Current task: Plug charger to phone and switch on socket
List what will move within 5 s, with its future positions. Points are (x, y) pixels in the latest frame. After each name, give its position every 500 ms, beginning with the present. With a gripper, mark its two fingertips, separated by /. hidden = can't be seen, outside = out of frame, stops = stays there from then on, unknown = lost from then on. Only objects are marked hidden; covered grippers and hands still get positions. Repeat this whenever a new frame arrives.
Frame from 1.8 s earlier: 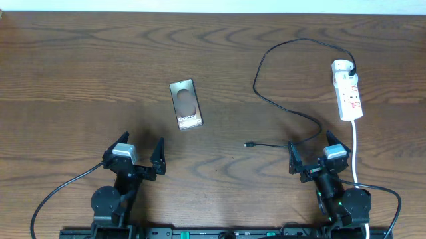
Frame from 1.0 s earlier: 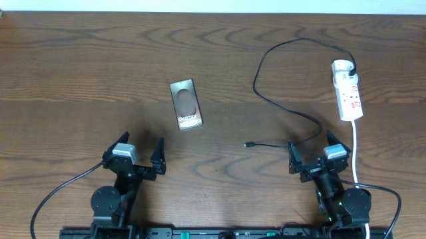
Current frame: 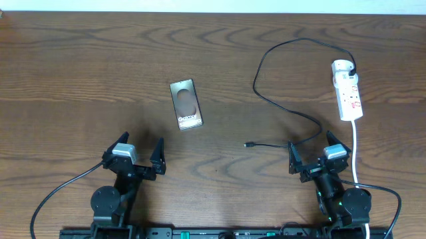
robot's left gripper: (128, 134)/(161, 141) (128, 134)/(161, 141) (126, 134)/(159, 140) (125, 146)/(158, 148) (123, 140)/(160, 136) (131, 123)/(165, 116) (142, 111)/(159, 108) (152, 103)/(153, 103) (149, 116)/(158, 112) (164, 119)/(191, 114) (169, 114)/(198, 105)

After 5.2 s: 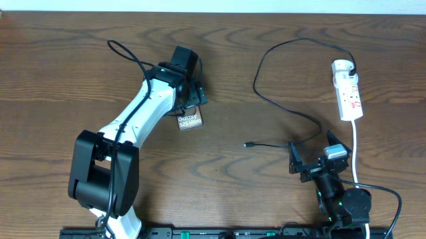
Galaxy smartphone: (186, 104) (186, 104) (186, 106) (185, 108) (186, 120) stops
robot's left gripper: (170, 106)/(199, 98) (171, 97)/(199, 90) (172, 107)/(199, 102) (175, 116)/(199, 111) (177, 129)/(199, 124) (174, 126)/(202, 120) (174, 123)/(202, 117) stops

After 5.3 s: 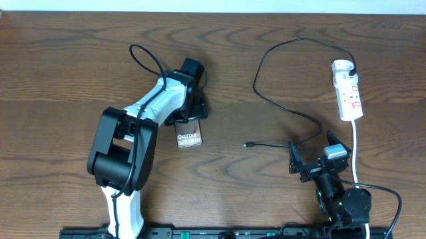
Galaxy smartphone: (187, 123) (187, 123) (187, 123) (184, 124) (195, 125) (202, 123) (211, 119) (218, 120) (222, 122) stops
robot's left gripper: (176, 122)/(199, 118) (173, 122)/(202, 117) (177, 123)/(198, 119) (174, 124)/(195, 120) (186, 125)/(205, 118) (196, 124)/(213, 117) (205, 120)/(221, 112) (213, 121)/(227, 113) (218, 124)/(233, 118) stops
robot's right gripper: (290, 142)/(325, 133) (290, 142)/(325, 133) (290, 142)/(325, 133) (290, 142)/(325, 133) (290, 142)/(324, 133) (286, 143)/(318, 132) (277, 114)/(304, 110) (237, 125)/(254, 123) (217, 131)/(235, 129) (218, 133)/(226, 133) (224, 132)/(224, 132)

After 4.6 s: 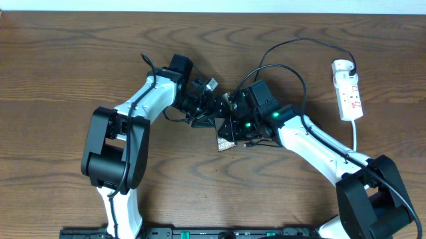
Galaxy smartphone: (223, 123) (223, 122) (224, 106) (226, 90) (226, 79) (227, 67) (228, 58) (228, 58) (229, 59) (227, 64) (216, 82)
robot's left gripper: (219, 124)/(233, 118) (218, 123)/(233, 117) (226, 101)/(234, 97) (234, 88)/(236, 86) (236, 66)/(237, 66) (238, 61)/(239, 62) (239, 58)/(239, 59) (239, 58)/(239, 58) (240, 60)/(240, 60) (237, 62)/(237, 62) (224, 79)/(225, 79)
robot's right gripper: (218, 133)/(226, 133) (224, 132)/(224, 132) (229, 110)/(229, 110) (226, 103)/(226, 103) (222, 85)/(222, 85) (227, 75)/(227, 75) (227, 74)/(227, 74) (227, 74)/(227, 74) (229, 76)/(229, 76) (230, 79)/(234, 75) (240, 99)/(243, 99)

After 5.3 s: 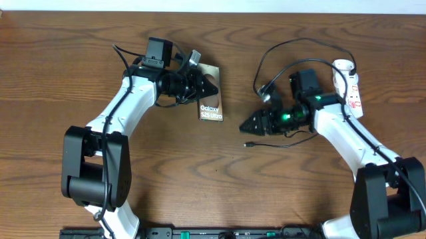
Galaxy smartphone: (210, 92) (198, 94) (186, 96) (186, 96) (186, 96) (186, 96) (186, 96) (186, 96) (186, 94) (183, 79) (180, 64)
black charger cable: (293, 93) (293, 93) (293, 93) (293, 93) (293, 93) (293, 93) (293, 93) (293, 93) (292, 94) (286, 97) (279, 100)
robot's left gripper: (217, 91)/(218, 91) (200, 98)/(201, 97) (191, 95)/(192, 94) (191, 94)/(192, 94) (191, 95)/(192, 94) (191, 95)/(192, 94) (191, 95)/(192, 94) (191, 94)/(192, 94) (191, 92)/(192, 92) (186, 68)/(187, 68) (184, 53)/(185, 52)
robot's right gripper: (241, 126)/(251, 127) (230, 135)/(248, 112) (246, 157)/(252, 131) (253, 157)/(258, 134) (256, 153)/(260, 138) (256, 151)/(259, 139) (255, 148)/(257, 141) (254, 147)/(255, 143) (251, 144)/(251, 144) (244, 130)/(244, 130) (223, 128)/(223, 128)

